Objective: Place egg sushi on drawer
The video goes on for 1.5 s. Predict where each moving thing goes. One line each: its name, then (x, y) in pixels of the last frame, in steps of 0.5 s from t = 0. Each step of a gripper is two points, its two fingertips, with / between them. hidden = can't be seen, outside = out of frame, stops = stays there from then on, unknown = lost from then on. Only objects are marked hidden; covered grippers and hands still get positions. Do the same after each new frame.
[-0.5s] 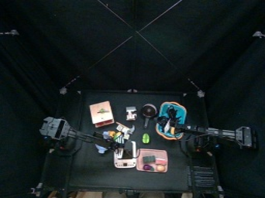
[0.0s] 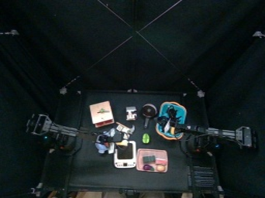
left gripper: (125, 136)/(123, 145) (112, 118)/(113, 126) (107, 112)/(108, 121) (101, 106)/(104, 115)

